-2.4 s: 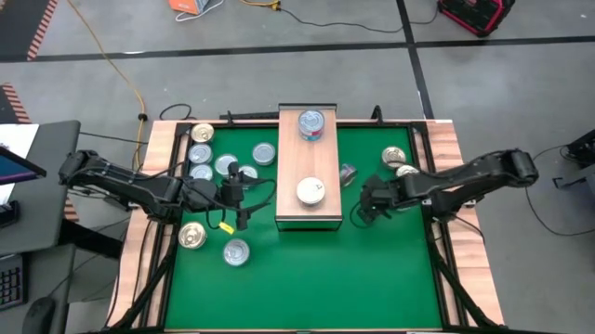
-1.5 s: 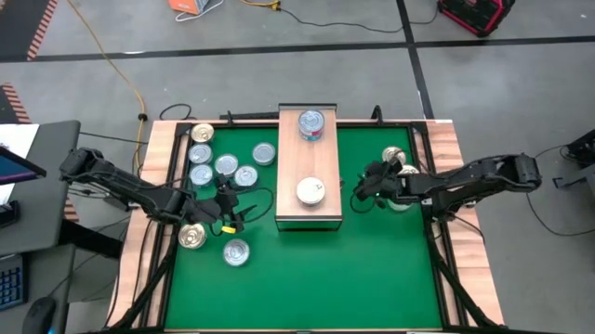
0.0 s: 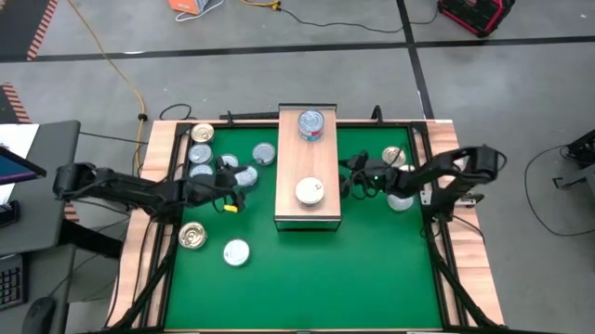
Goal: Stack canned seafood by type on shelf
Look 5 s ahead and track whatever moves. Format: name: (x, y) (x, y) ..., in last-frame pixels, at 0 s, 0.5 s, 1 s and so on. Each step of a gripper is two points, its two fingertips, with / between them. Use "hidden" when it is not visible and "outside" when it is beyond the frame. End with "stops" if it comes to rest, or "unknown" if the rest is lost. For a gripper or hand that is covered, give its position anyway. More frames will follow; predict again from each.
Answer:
robot's left gripper: (249, 168)/(257, 183) (248, 158)/(256, 173) (259, 149)/(267, 163) (273, 145)/(279, 159) (276, 137)/(283, 150) (284, 139)/(289, 153) (291, 170)/(288, 185) (283, 143)/(287, 158) (279, 141)/(285, 156) (280, 140)/(286, 154) (286, 150)/(291, 164)

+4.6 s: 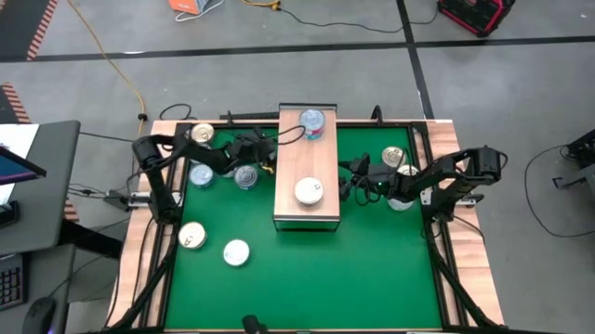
wooden shelf with black frame: (307, 168) (309, 168) (310, 168) (312, 169) (316, 169) (319, 170) stops
pale gold-lidded can: (309, 192) (309, 192) (308, 193) (311, 193) (316, 193) (321, 194) stops
silver can with blue label: (311, 124) (318, 123) (320, 124) (322, 124) (324, 125) stops
robot's left gripper: (282, 143)/(288, 156) (287, 152)/(291, 166) (293, 182)/(289, 196) (291, 173)/(290, 188) (293, 179)/(293, 194) (294, 181)/(294, 197) (293, 170)/(296, 186) (302, 165)/(305, 182) (303, 168)/(305, 184) (290, 174)/(292, 190) (285, 170)/(288, 186)
robot's right gripper: (328, 174)/(336, 163) (328, 174)/(336, 163) (328, 174)/(336, 163) (327, 186)/(334, 174) (332, 185)/(339, 173) (347, 180)/(355, 170) stops

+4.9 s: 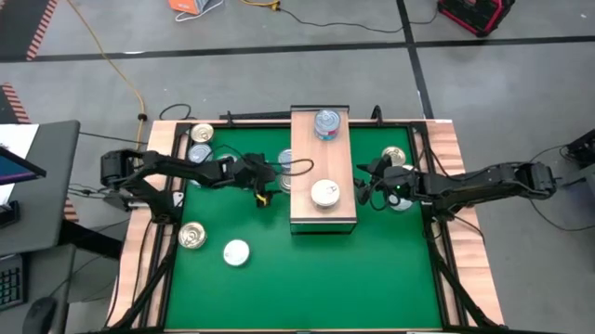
gold-lidded can with dark label: (289, 182) (289, 182) (272, 204) (266, 228) (265, 234) (267, 235) (275, 243) (284, 251) (285, 252) (285, 252) (291, 256)
robot's left gripper: (281, 174)/(283, 190) (287, 171)/(291, 186) (268, 193)/(270, 208) (267, 217)/(267, 234) (270, 231)/(268, 249) (255, 202)/(260, 218) (258, 213)/(261, 229) (269, 232)/(272, 249) (264, 239)/(264, 257) (275, 240)/(273, 258) (279, 248)/(277, 266)
robot's right gripper: (347, 178)/(356, 166) (347, 178)/(355, 167) (347, 179)/(355, 167) (356, 198)/(364, 186) (365, 247)/(372, 233) (339, 276)/(343, 259) (324, 273)/(329, 257) (317, 278)/(321, 261) (316, 278)/(320, 260) (310, 270)/(313, 253) (304, 269)/(307, 253)

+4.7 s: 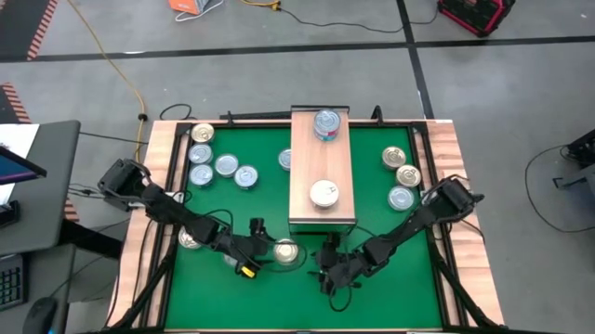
gold-lidded can with dark label: (285, 252) (294, 258) (301, 262) (307, 262) (310, 262) (306, 263) (301, 263) stops
robot's left gripper: (277, 243)/(274, 262) (282, 250)/(280, 268) (295, 256)/(294, 274) (296, 253)/(296, 271) (294, 253)/(293, 272) (296, 252)/(295, 270) (294, 254)/(293, 273) (295, 252)/(294, 271) (296, 252)/(295, 272) (296, 253)/(294, 273) (301, 253)/(299, 272)
robot's right gripper: (308, 274)/(310, 257) (306, 270)/(309, 253) (309, 275)/(311, 258) (306, 269)/(309, 252) (317, 274)/(320, 255) (318, 272)/(321, 255) (307, 273)/(309, 255) (300, 269)/(304, 250) (295, 268)/(299, 249) (294, 267)/(297, 249) (289, 267)/(292, 248)

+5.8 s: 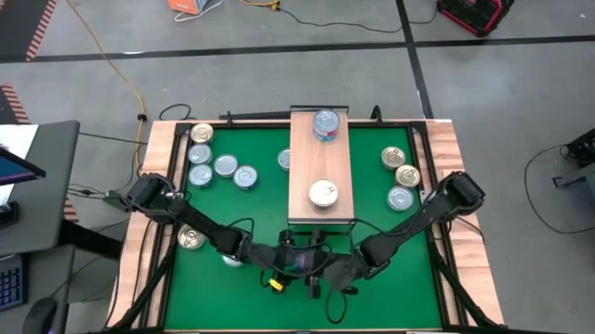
gold-lidded can with dark label: (303, 262) (313, 234) (317, 189) (318, 175) (320, 177) (332, 180) (347, 183) (371, 200) (399, 220) (396, 228) (393, 236)
robot's left gripper: (312, 255)/(310, 276) (318, 227)/(316, 251) (322, 181)/(323, 201) (318, 170)/(319, 188) (316, 172)/(316, 190) (312, 171)/(312, 189) (312, 170)/(311, 189) (310, 170)/(309, 188) (306, 169)/(305, 188) (305, 190)/(301, 212) (306, 240)/(300, 261)
robot's right gripper: (287, 267)/(290, 246) (296, 237)/(301, 216) (297, 195)/(304, 175) (303, 183)/(309, 166) (309, 184)/(315, 166) (314, 187)/(321, 170) (325, 188)/(332, 170) (348, 194)/(357, 178) (362, 195)/(373, 181) (376, 221)/(386, 206) (397, 234)/(408, 221)

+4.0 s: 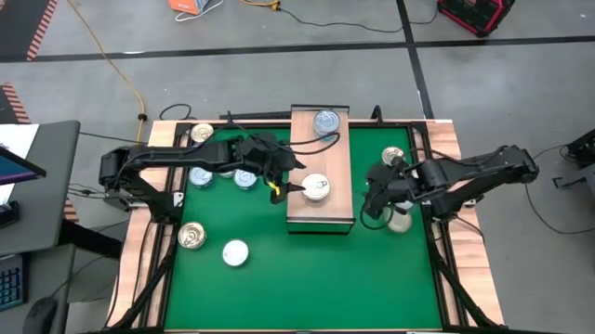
gold-lidded can with dark label: (399, 220) (396, 228) (393, 236) (385, 248) (363, 267) (363, 268) (359, 270) (345, 273) (342, 273) (339, 269) (342, 261)
robot's left gripper: (306, 169)/(305, 188) (305, 190)/(301, 212) (306, 240)/(300, 261) (315, 253)/(311, 273) (317, 262)/(313, 283) (327, 265)/(324, 286) (338, 254)/(337, 274) (332, 258)/(331, 278) (332, 260)/(330, 279) (330, 257)/(329, 277) (327, 258)/(325, 278)
robot's right gripper: (362, 195)/(373, 181) (376, 221)/(386, 206) (397, 234)/(408, 221) (393, 246)/(404, 232) (368, 261)/(378, 245) (382, 274)/(389, 258) (374, 268)/(381, 252) (367, 272)/(372, 255) (350, 280)/(352, 263) (341, 276)/(344, 258) (337, 268)/(341, 250)

